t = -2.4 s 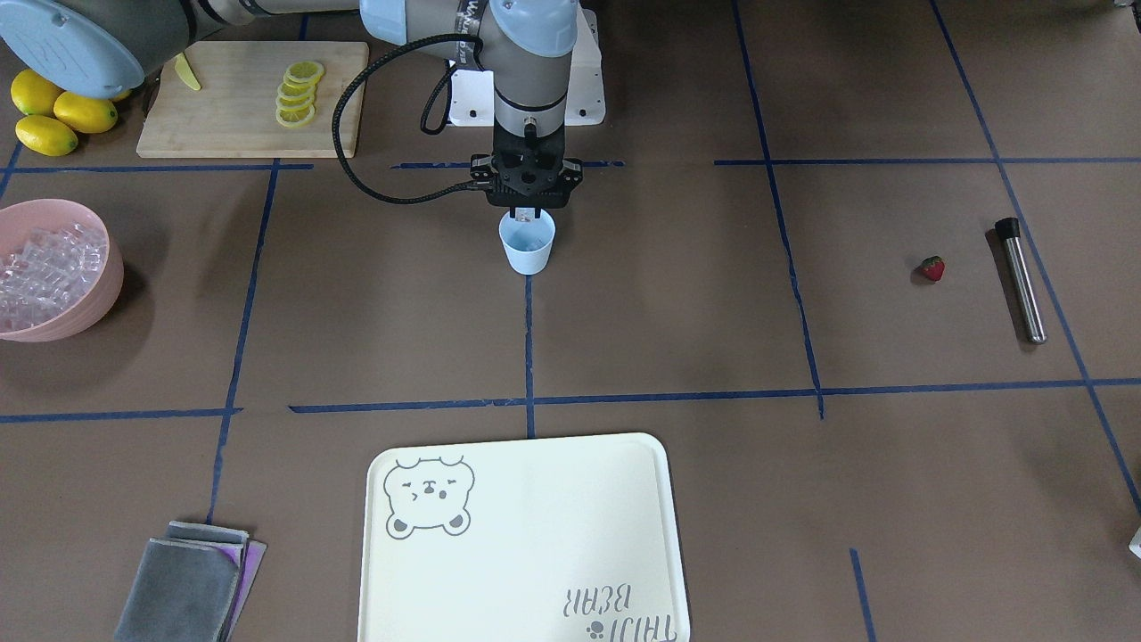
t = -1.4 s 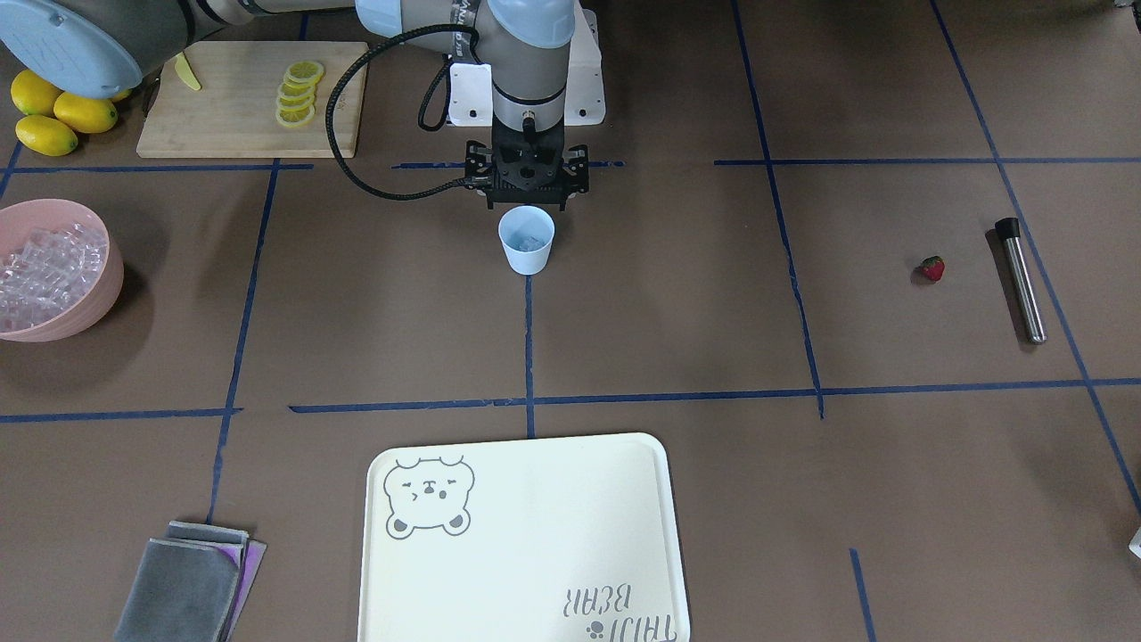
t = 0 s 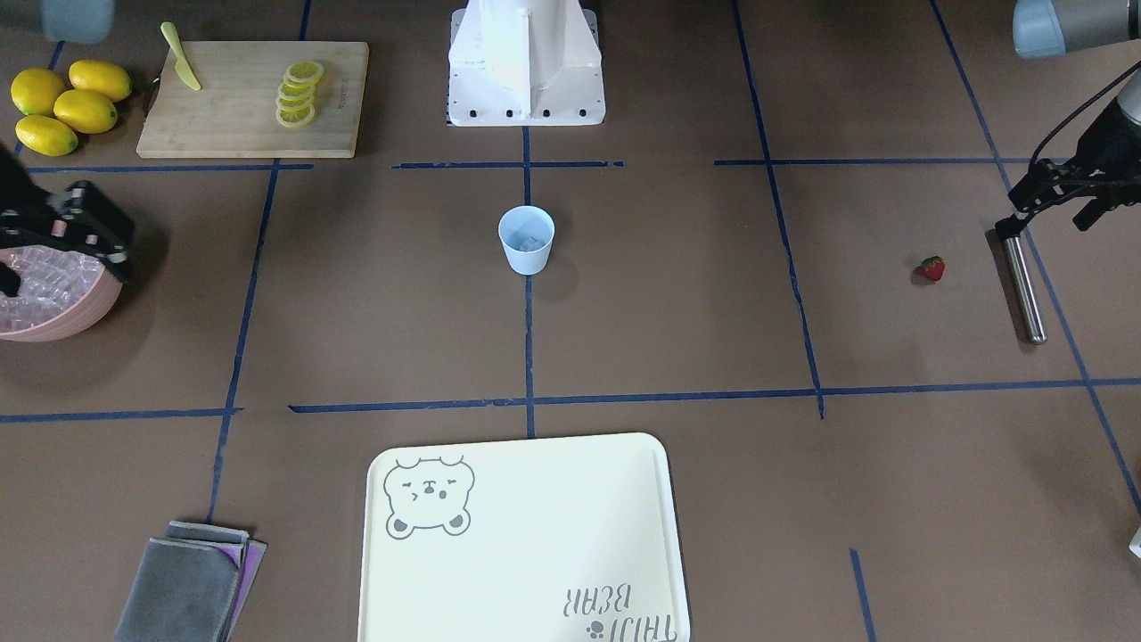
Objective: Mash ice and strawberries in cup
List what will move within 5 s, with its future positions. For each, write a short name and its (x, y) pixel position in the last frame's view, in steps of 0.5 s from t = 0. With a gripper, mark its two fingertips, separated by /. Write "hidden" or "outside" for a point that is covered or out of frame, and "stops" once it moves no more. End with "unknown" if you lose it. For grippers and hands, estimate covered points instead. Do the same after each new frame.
red strawberry: (931, 269) (931, 269) (931, 269) (931, 269) (931, 269) (931, 269) (931, 269) (931, 269) (923, 265) (913, 258) (886, 252)
robot's left gripper: (1077, 228)/(1014, 230) (1028, 237)/(967, 242) (993, 256)/(937, 262) (975, 261)/(921, 269) (963, 264)/(910, 272) (962, 265)/(911, 273) (957, 266)/(912, 274) (953, 267)/(914, 274) (949, 269)/(917, 275) (934, 269)/(916, 272) (902, 253)/(884, 256)
robot's right gripper: (130, 278)/(30, 291) outside outside stops

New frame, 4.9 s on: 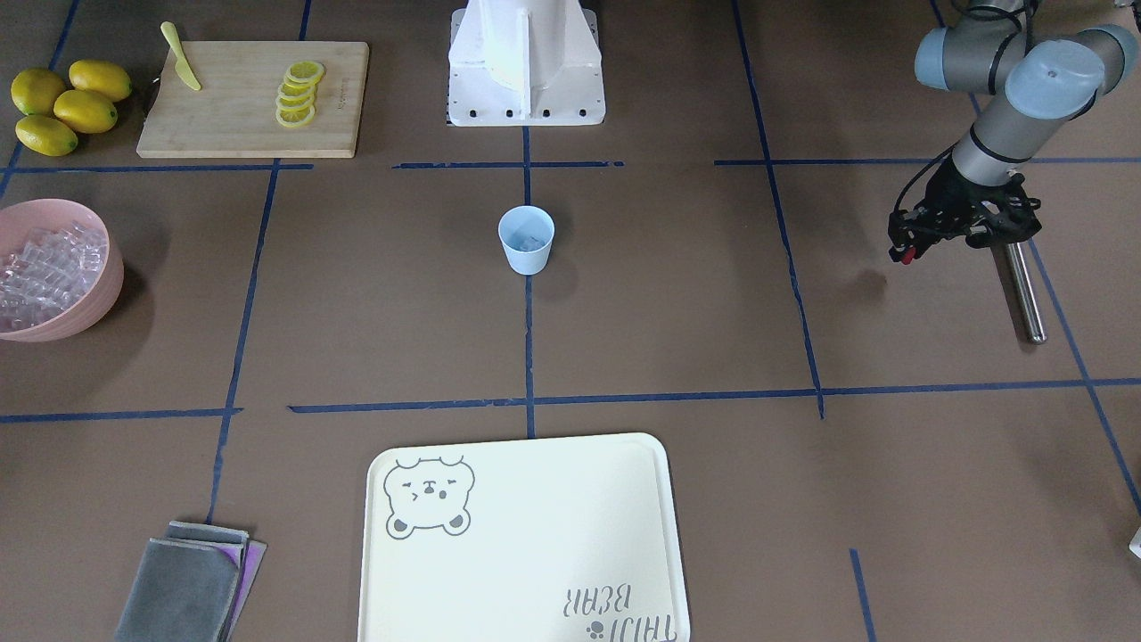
red strawberry: (906, 253) (813, 246) (719, 238) (637, 232) (593, 236) (550, 239) (526, 240) stops
robot's left gripper: (910, 255)/(893, 258) (846, 245)/(826, 247) (702, 230)/(682, 235) (603, 229)/(582, 235) (549, 223)/(529, 228) (539, 218)/(520, 223) (544, 214)/(512, 222) (557, 206)/(497, 216) (617, 229)/(552, 236) (778, 261)/(708, 261) (963, 268)/(892, 264)

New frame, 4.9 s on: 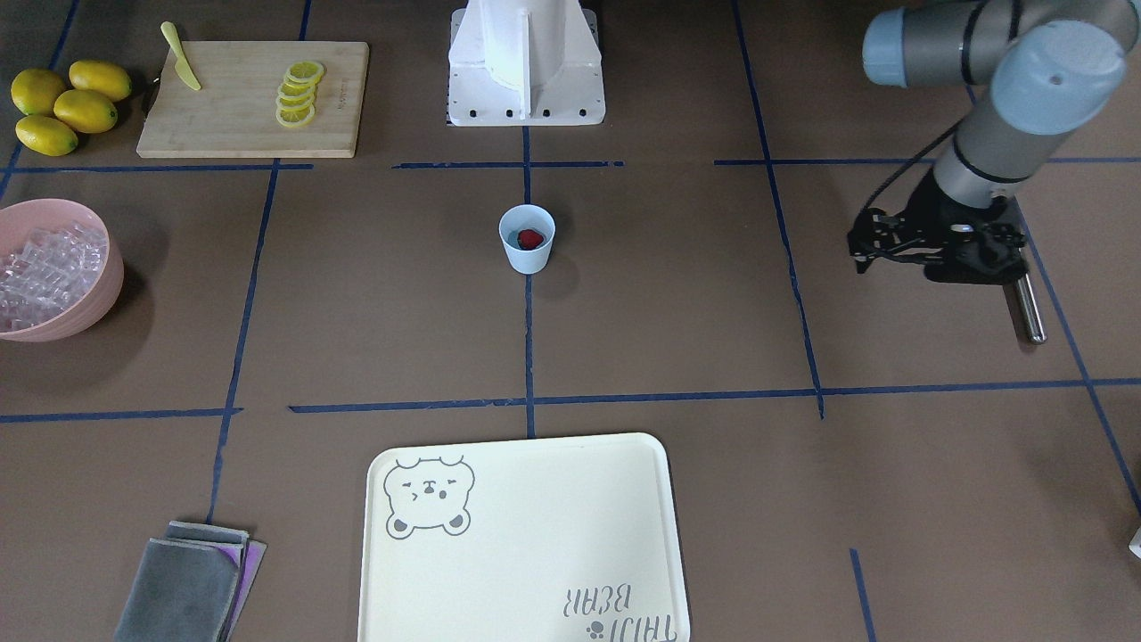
steel muddler with black tip: (1022, 280) (1022, 280) (1022, 280) (1022, 280) (1022, 280) (1022, 280) (1021, 280) (1019, 279) (1016, 278) (1007, 277) (996, 276)
robot's left gripper: (926, 270)/(855, 266) (1028, 250)/(962, 245) (1061, 262)/(997, 259) (1071, 286)/(1011, 284) (1067, 310)/(1011, 311) (1061, 316)/(1006, 318) (1054, 316)/(999, 317) (1048, 315)/(1001, 316) (1031, 318)/(1013, 318) (1023, 317)/(1006, 316) (1018, 318)/(998, 314)

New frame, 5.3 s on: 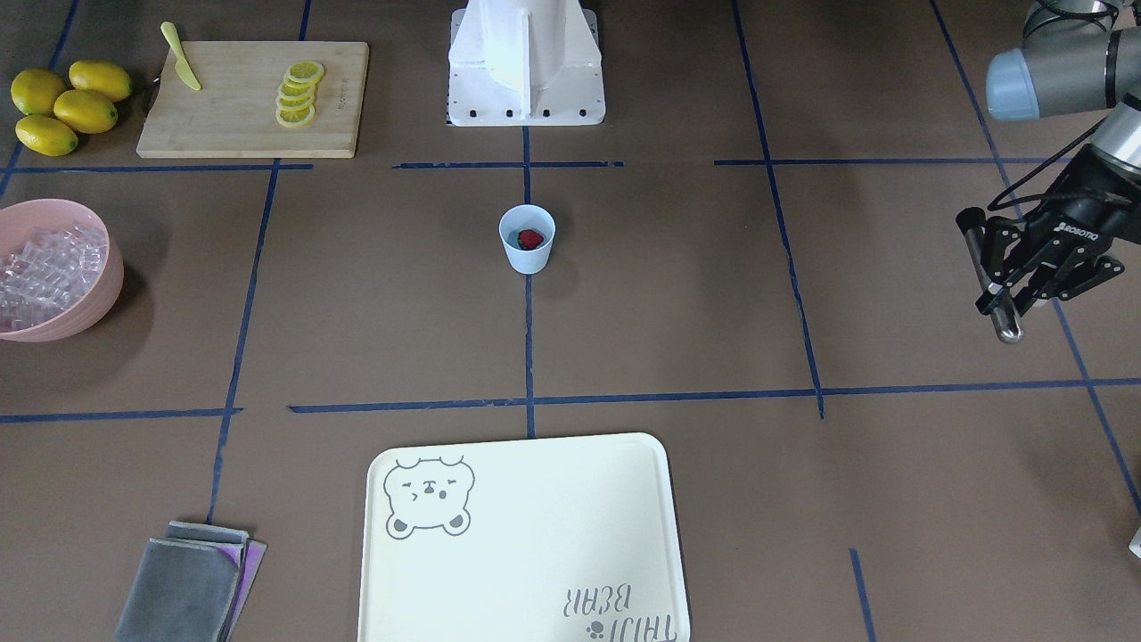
steel muddler with black tip: (989, 275) (880, 241) (755, 201) (628, 159) (577, 148) (569, 153) (559, 155) (542, 141) (537, 172) (533, 192) (530, 203)
robot's left gripper: (1004, 319)/(980, 312) (900, 303)/(873, 291) (732, 235)/(706, 220) (620, 149)/(598, 129) (587, 164)/(568, 144) (576, 149)/(555, 131) (554, 135)/(531, 120) (547, 130)/(523, 117) (542, 162)/(519, 149) (538, 179)/(517, 167) (531, 191)/(509, 180)

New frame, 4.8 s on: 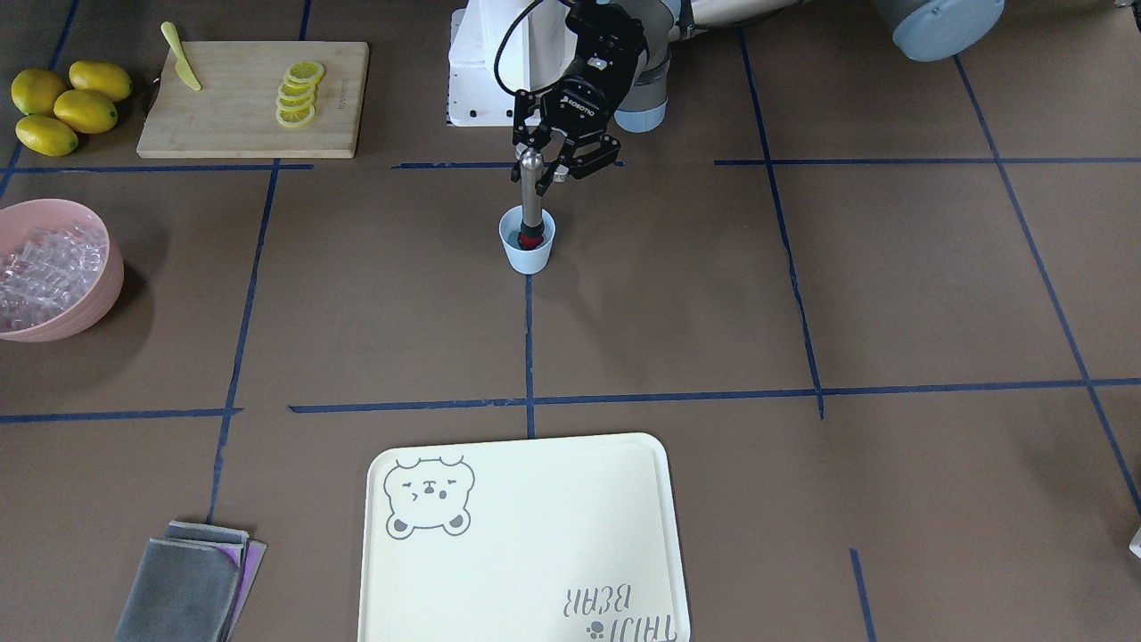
steel muddler with black tip: (531, 200) (529, 206) (527, 212) (527, 217) (528, 211) (531, 194) (557, 155) (594, 107) (637, 146) (763, 206) (884, 255)
robot's left gripper: (535, 186)/(514, 174) (526, 197)/(505, 186) (528, 205)/(507, 195) (530, 207)/(509, 197) (531, 209)/(510, 199) (533, 193)/(512, 181) (561, 135)/(538, 120) (614, 96)/(589, 77) (693, 182)/(671, 161) (820, 278)/(798, 263) (903, 289)/(884, 282)

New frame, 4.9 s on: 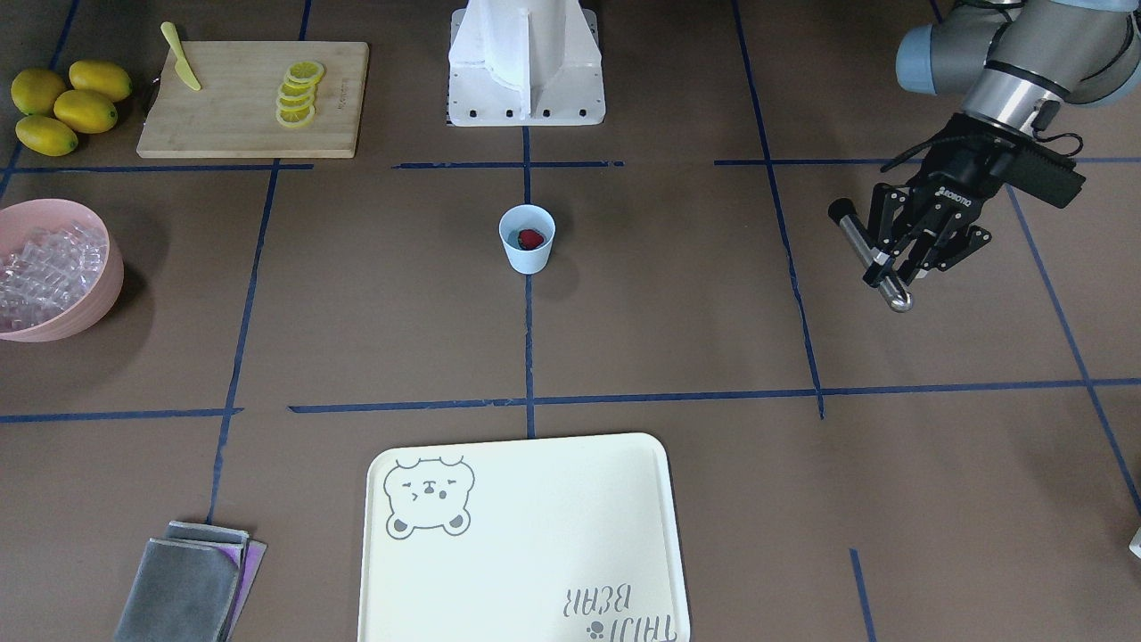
steel muddler with black tip: (870, 255) (935, 254) (985, 255) (1005, 260) (1018, 265) (1027, 268) (1036, 272) (1033, 277) stops
robot's left gripper: (886, 293)/(866, 285) (956, 283)/(939, 279) (1006, 295)/(989, 295) (1022, 298)/(1004, 298) (1041, 306)/(1022, 306) (1055, 310)/(1036, 311) (1055, 311)/(1035, 311) (1065, 307)/(1027, 308) (1080, 303)/(1018, 303) (1099, 294)/(1032, 289) outside/(1112, 245)

